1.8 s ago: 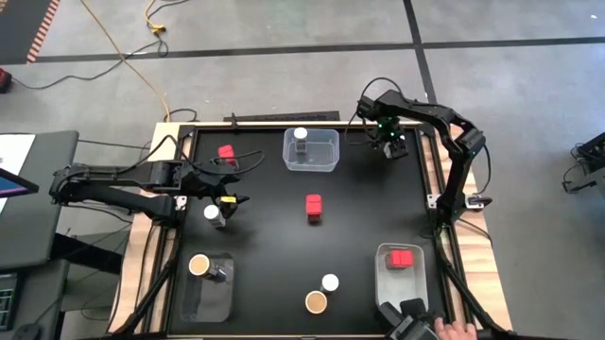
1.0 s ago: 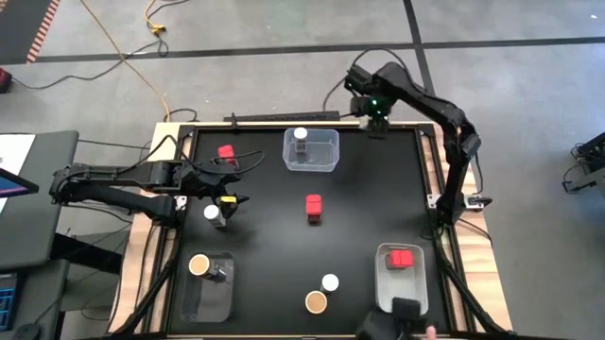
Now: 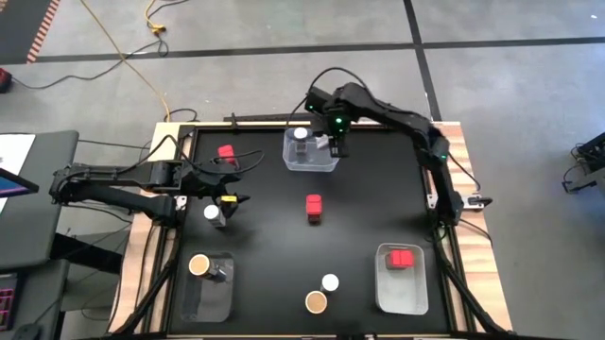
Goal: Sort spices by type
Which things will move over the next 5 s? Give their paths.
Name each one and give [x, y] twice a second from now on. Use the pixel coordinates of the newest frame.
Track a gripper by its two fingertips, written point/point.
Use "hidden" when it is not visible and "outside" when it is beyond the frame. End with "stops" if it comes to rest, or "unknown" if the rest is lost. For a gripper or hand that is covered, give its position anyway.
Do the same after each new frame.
robot's right gripper: [336, 144]/[336, 132] [334, 151]/[334, 140] [332, 149]/[333, 137] [330, 147]/[331, 136] [330, 147]/[331, 135] [330, 147]/[331, 135] [329, 147]/[330, 134] [329, 143]/[330, 130] [327, 141]/[330, 128] stops

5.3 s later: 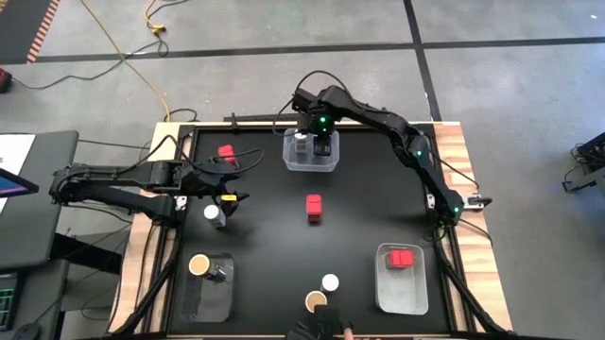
robot's right gripper: [320, 145]/[321, 137] [321, 142]/[322, 134] [322, 142]/[322, 134] [321, 143]/[321, 136] [321, 145]/[321, 134] [323, 143]/[325, 132] [322, 148]/[322, 148] [323, 154]/[323, 154] stops

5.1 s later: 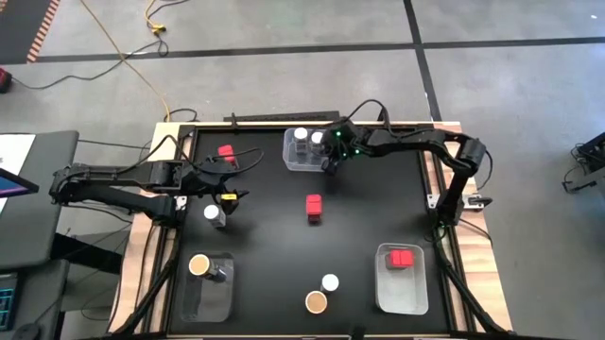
robot's left gripper: [240, 174]/[249, 191] [240, 174]/[249, 191] [240, 174]/[249, 191] [240, 174]/[249, 191] [240, 174]/[249, 191] [240, 174]/[249, 191] [240, 174]/[249, 191] [240, 174]/[249, 191] [240, 174]/[249, 191] [240, 176]/[249, 192] [248, 183]/[257, 201]
robot's right gripper: [320, 153]/[320, 153] [321, 150]/[321, 150] [320, 151]/[320, 151] [316, 150]/[316, 150] [316, 147]/[316, 146] [316, 145]/[316, 145] [316, 146]/[316, 145] [337, 154]/[337, 154] [348, 188]/[349, 188] [360, 217]/[360, 217] [374, 217]/[374, 217]

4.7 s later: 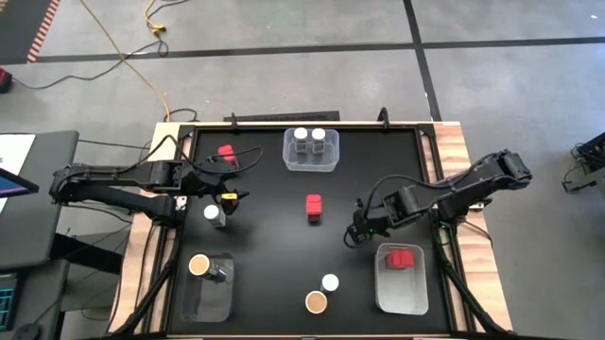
robot's left gripper: [241, 176]/[250, 193] [260, 189]/[269, 207] [302, 219]/[310, 242] [323, 254]/[333, 277] [314, 248]/[329, 267] [316, 243]/[330, 267] [315, 248]/[332, 271] [306, 279]/[328, 296] [308, 288]/[329, 305] [316, 283]/[334, 304] [313, 297]/[327, 323]
robot's right gripper: [363, 222]/[363, 222] [383, 212]/[383, 211] [395, 205]/[395, 204] [396, 205]/[396, 204] [396, 205]/[396, 204] [396, 205]/[397, 205] stops

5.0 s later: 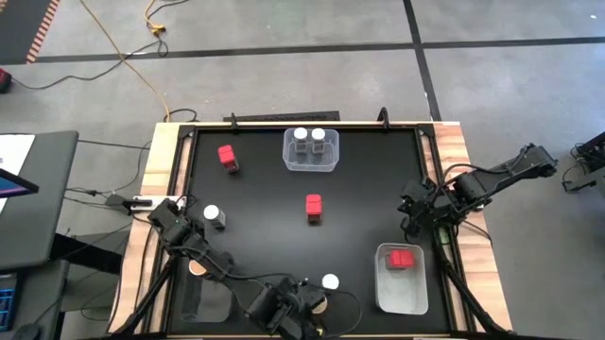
robot's left gripper: [313, 297]/[327, 323] [307, 295]/[323, 320] [304, 289]/[320, 314] [304, 293]/[320, 318] [305, 294]/[320, 318] [307, 290]/[323, 312] [309, 291]/[327, 310] [309, 291]/[327, 310] [309, 290]/[327, 309] [312, 292]/[325, 307] [290, 282]/[298, 300]

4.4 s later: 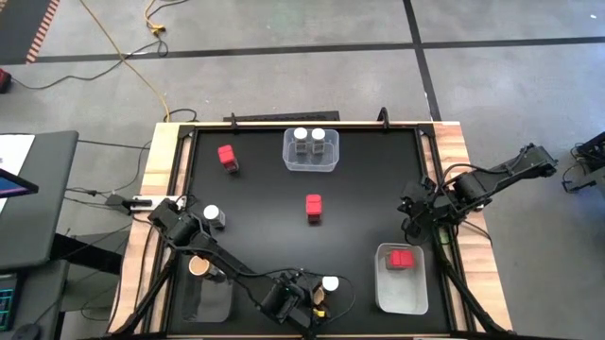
wooden-lidded spice jar: [315, 294] hidden hidden hidden hidden hidden hidden hidden hidden hidden [257, 275]
robot's left gripper: [311, 290]/[327, 306] [298, 290]/[308, 308] [273, 269]/[276, 290] [263, 273]/[263, 295] [262, 271]/[256, 291] [266, 274]/[258, 292] [267, 273]/[260, 291] [268, 270]/[259, 295] [268, 269]/[259, 296] [276, 255]/[278, 283] [277, 248]/[288, 269]
robot's right gripper: [399, 209]/[399, 209] [399, 209]/[399, 209] [395, 211]/[395, 210] [385, 216]/[385, 216] stops

